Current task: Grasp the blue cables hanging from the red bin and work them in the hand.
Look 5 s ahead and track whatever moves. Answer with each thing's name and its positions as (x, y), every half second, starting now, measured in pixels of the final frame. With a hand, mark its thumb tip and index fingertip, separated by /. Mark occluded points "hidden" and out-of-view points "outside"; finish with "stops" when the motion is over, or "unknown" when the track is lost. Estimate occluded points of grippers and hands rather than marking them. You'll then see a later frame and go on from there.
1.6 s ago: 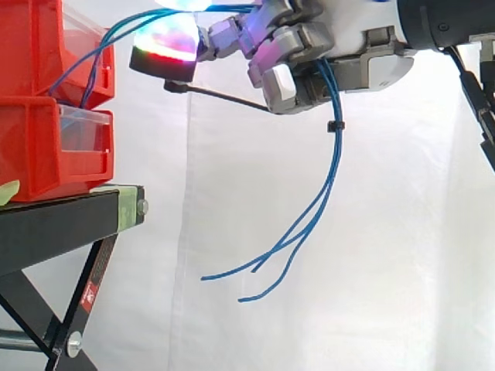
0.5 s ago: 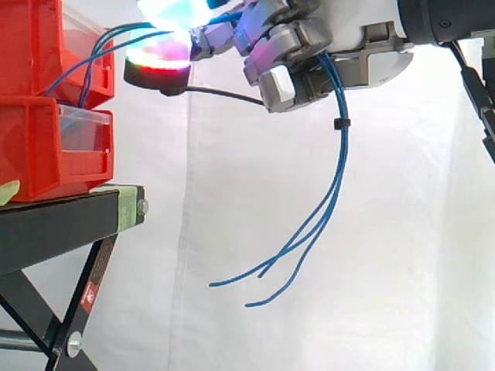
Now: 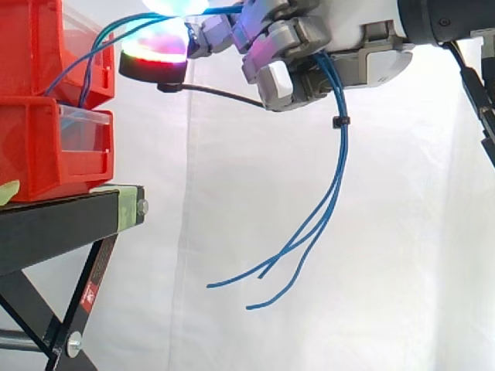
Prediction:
blue cable bundle: (340, 98) (342, 101) (343, 102) (340, 103) (339, 102) (335, 101) (329, 100) (334, 100) stops
five-fingered robot hand: (152, 4)/(131, 36) (149, 5)/(128, 37) (147, 13)/(127, 41) (157, 19)/(127, 48) (151, 11)/(124, 42) (148, 5)/(126, 28) (147, 0)/(130, 13) (147, 0)/(125, 27) (145, 0)/(122, 26) (142, 0)/(121, 21) (139, 0)/(119, 17)

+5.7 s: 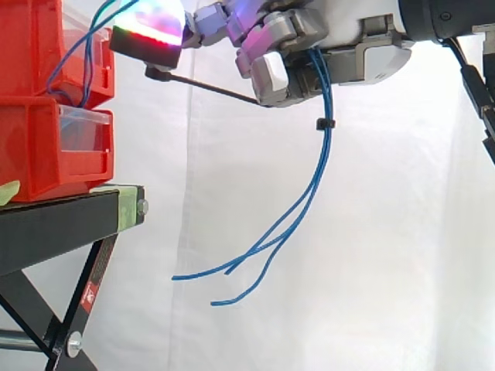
five-fingered robot hand: (142, 0)/(126, 5) (142, 0)/(122, 15) (147, 4)/(120, 28) (145, 6)/(118, 29) (145, 2)/(116, 27) (145, 3)/(116, 28) (142, 0)/(110, 26) (142, 1)/(104, 30) (143, 7)/(104, 31) (141, 2)/(104, 26) (135, 0)/(102, 15)

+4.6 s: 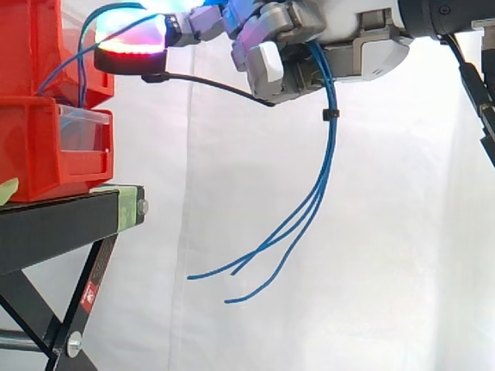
blue cable bundle: (331, 92) (332, 92) (331, 92) (331, 94) (328, 98) (327, 99) (326, 97) (330, 121) (327, 119) (328, 132) (330, 146)
five-fingered robot hand: (141, 0)/(104, 25) (133, 0)/(102, 13) (127, 0)/(99, 10) (111, 0)/(86, 4) (89, 0)/(63, 4) (87, 0)/(62, 4) (73, 0)/(50, 0) (77, 0)/(59, 5) (76, 0)/(54, 5) (84, 10)/(52, 24) (93, 21)/(51, 45)

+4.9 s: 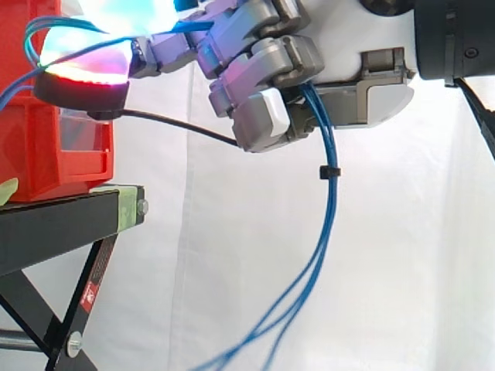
blue cable bundle: (329, 145) (332, 149) (330, 152) (325, 155) (320, 158) (316, 158) (327, 162) (331, 158) (328, 158) (327, 158) (330, 154)
five-fingered robot hand: (93, 19)/(51, 43) (96, 28)/(53, 51) (96, 24)/(59, 47) (93, 13)/(68, 36) (90, 2)/(77, 25) (91, 0)/(76, 29) (90, 12)/(71, 41) (87, 10)/(68, 39) (87, 4)/(70, 27) (88, 0)/(74, 21) (88, 10)/(64, 36)

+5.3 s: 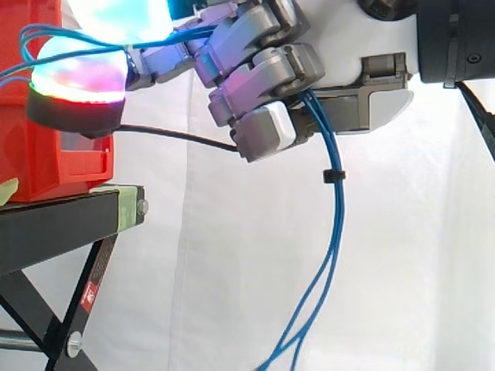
blue cable bundle: (333, 149) (327, 150) (322, 150) (322, 150) (322, 146) (318, 139) (315, 133) (312, 134) (318, 136) (323, 138) (324, 137)
five-fingered robot hand: (85, 25)/(43, 56) (86, 19)/(47, 49) (87, 13)/(50, 42) (87, 15)/(51, 39) (86, 17)/(43, 43) (85, 15)/(30, 49) (83, 14)/(24, 52) (81, 0)/(26, 47) (92, 20)/(31, 51) (101, 36)/(35, 53) (105, 45)/(33, 46)

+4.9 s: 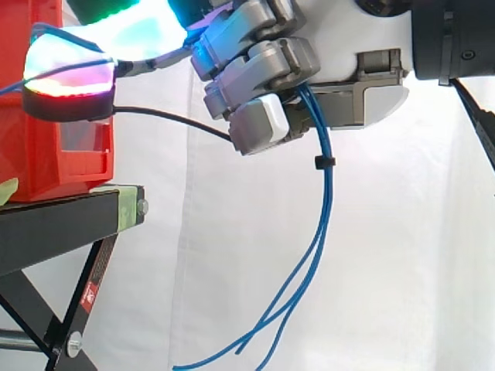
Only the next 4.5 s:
blue cable bundle: (324, 138) (324, 137) (324, 138) (315, 153) (315, 177) (310, 175) (301, 133) (309, 102) (309, 97) (309, 92)
five-fingered robot hand: (105, 43)/(36, 50) (107, 54)/(24, 29) (73, 0)/(36, 23) (81, 11)/(52, 38) (101, 36)/(77, 83) (114, 46)/(94, 93) (110, 7)/(91, 46) (116, 0)/(101, 10) (114, 0)/(98, 7) (112, 0)/(95, 5)

